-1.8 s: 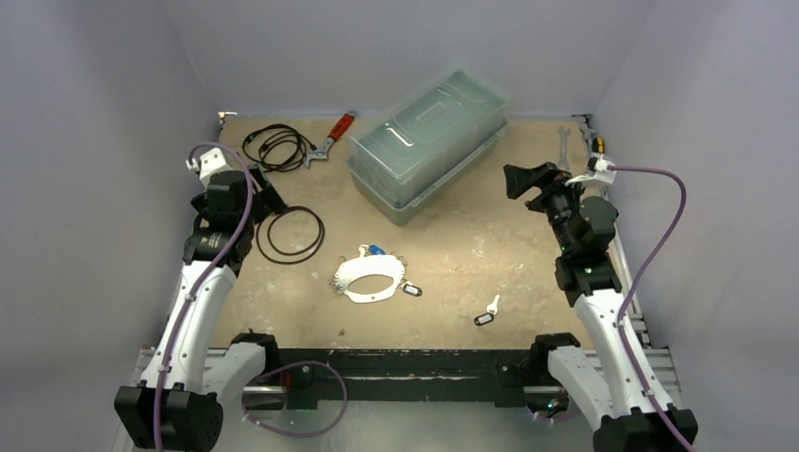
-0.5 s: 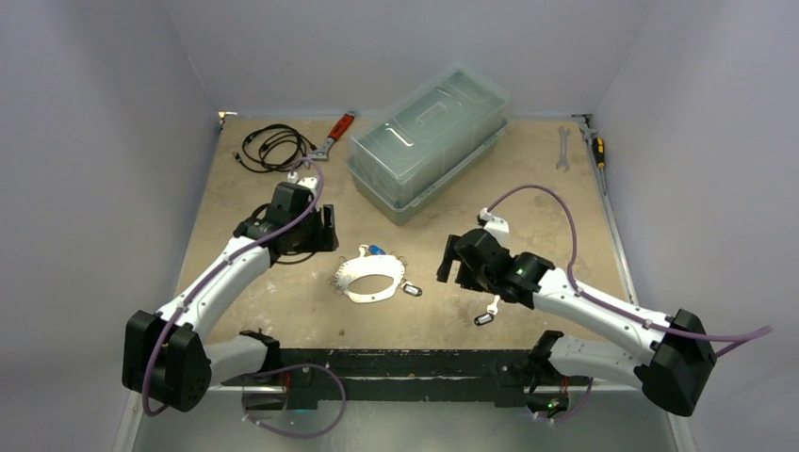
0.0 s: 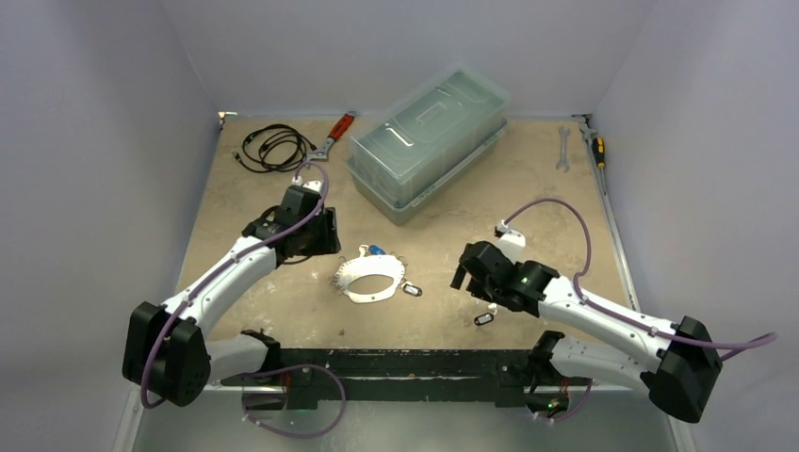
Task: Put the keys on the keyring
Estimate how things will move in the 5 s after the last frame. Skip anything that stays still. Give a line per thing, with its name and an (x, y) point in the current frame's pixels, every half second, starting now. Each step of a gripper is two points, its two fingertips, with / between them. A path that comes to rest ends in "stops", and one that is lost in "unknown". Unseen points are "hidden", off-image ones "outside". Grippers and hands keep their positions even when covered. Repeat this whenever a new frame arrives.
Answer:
large metal keyring plate with attached tagged keys: (370, 278) (370, 278) (370, 278) (372, 277) (375, 275) (378, 273) (372, 269) (363, 263) stops
robot's left gripper: (321, 248)/(339, 247) (330, 253)/(340, 252) (339, 259)/(346, 258) (342, 259)/(344, 259) (346, 256)/(348, 256) (351, 251)/(352, 251) (355, 237)/(356, 237) (353, 239)/(354, 240) (355, 242)/(356, 242) (357, 244)/(359, 245) (360, 245)/(362, 245)
robot's right gripper: (457, 278)/(489, 289) (443, 275)/(476, 280) (443, 278)/(476, 280) (442, 279)/(474, 281) (440, 278)/(472, 279) (429, 277)/(458, 272) (415, 261)/(435, 242) (382, 276)/(393, 247) (377, 262)/(382, 234) (368, 259)/(370, 238) (364, 254)/(365, 237)

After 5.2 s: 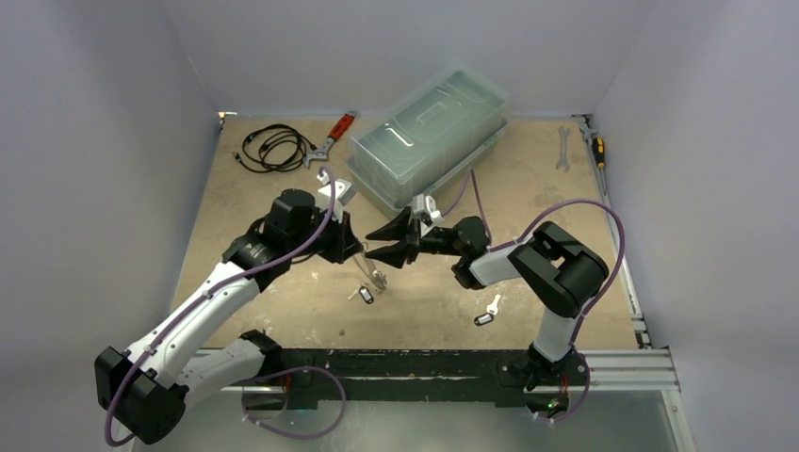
large metal keyring plate with attached tagged keys: (367, 266) (368, 266) (368, 266) (370, 267) (371, 267) (371, 267) (370, 267) (366, 268) (369, 267) (376, 262) (389, 265)
robot's right gripper: (366, 252)/(366, 236) (367, 252)/(366, 241) (367, 257)/(366, 247) (368, 257)/(367, 247) (367, 254)/(366, 246) (368, 253)/(366, 243) (368, 251)/(367, 245) (368, 248)/(368, 248) (369, 248)/(369, 248) (377, 245)/(377, 245) (393, 251)/(393, 251)

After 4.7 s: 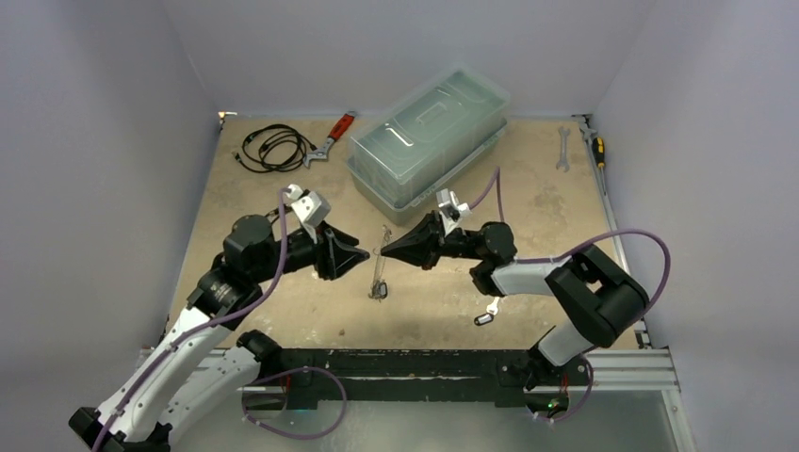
large metal keyring plate with attached tagged keys: (381, 262) (396, 267) (391, 274) (388, 275) (385, 274) (381, 274) (380, 275) (389, 280) (393, 287) (394, 292) (396, 296)
robot's left gripper: (361, 241)/(369, 253) (371, 251)/(374, 263) (377, 254)/(379, 263) (380, 255)/(381, 264) (382, 259)/(382, 262) (380, 261)/(380, 262) (377, 259)/(378, 261) (386, 269)/(386, 270) (395, 276)/(395, 278) (394, 279)/(394, 281) (394, 283)/(394, 285)
robot's right gripper: (382, 249)/(382, 249) (397, 249)/(397, 249) (392, 256)/(392, 256) (386, 260)/(386, 260) (383, 258)/(383, 258) (381, 262)/(381, 247) (402, 283)/(402, 239) (397, 278)/(398, 251) (396, 283)/(396, 270) (394, 286)/(393, 277) (393, 286)/(393, 285)

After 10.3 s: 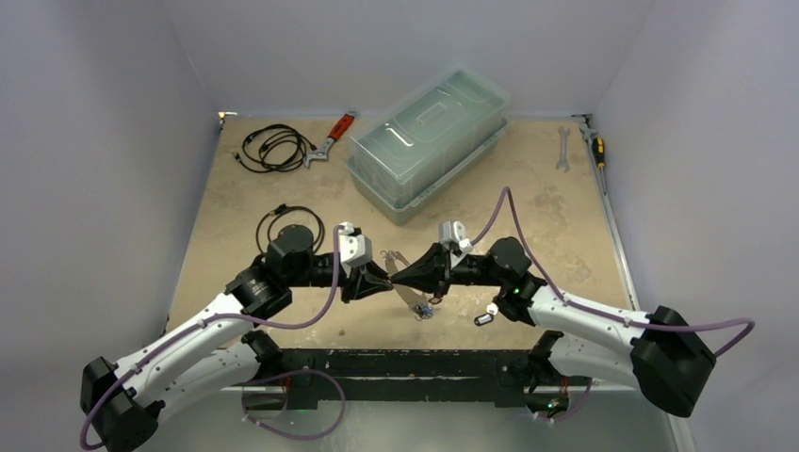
large metal keyring plate with attached tagged keys: (407, 286) (401, 286) (395, 287) (395, 288) (394, 288) (393, 289) (396, 289) (404, 287) (393, 277) (394, 275) (382, 272)
robot's left gripper: (393, 278)/(394, 285) (392, 284)/(392, 285) (391, 282)/(392, 284) (392, 283)/(393, 285) (393, 284)/(393, 285) (392, 284)/(393, 286) (391, 277)/(392, 288) (382, 258)/(385, 274) (380, 254)/(382, 267) stops
robot's right gripper: (391, 279)/(391, 279) (388, 280)/(388, 279) (390, 282)/(390, 272) (388, 280)/(388, 269) (387, 280)/(388, 271) (386, 278)/(386, 277) (390, 279)/(390, 279) (403, 272)/(403, 272) (390, 259)/(390, 259) stops

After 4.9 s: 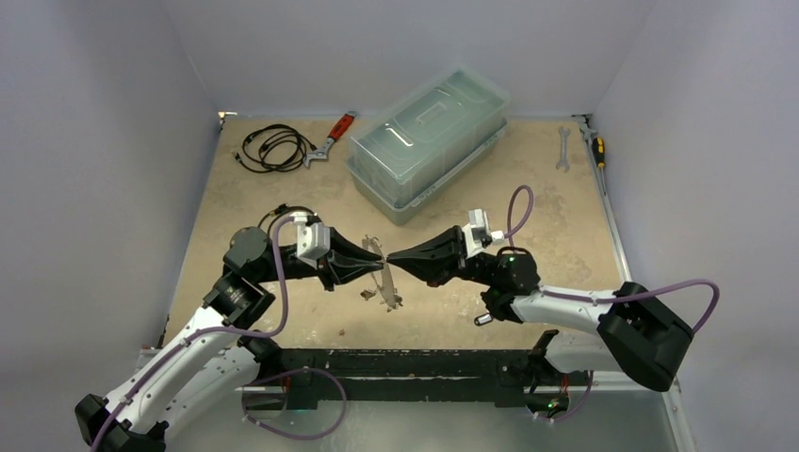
large metal keyring plate with attached tagged keys: (382, 272) (382, 271) (381, 269) (380, 266) (374, 259) (374, 258) stops
robot's left gripper: (382, 258)/(383, 264) (383, 259)/(383, 263) (382, 258)/(382, 260) (378, 249)/(379, 251) (376, 243)/(377, 245) (375, 242)/(376, 243) (374, 240)/(375, 242) stops
robot's right gripper: (388, 256)/(388, 256) (383, 257)/(383, 257) (383, 272)/(381, 248) (402, 266)/(411, 226) (380, 266)/(395, 239) (366, 260)/(380, 239) (368, 251)/(368, 251) (374, 249)/(374, 249) (380, 243)/(380, 243) (373, 249)/(378, 245) (366, 254)/(378, 243)

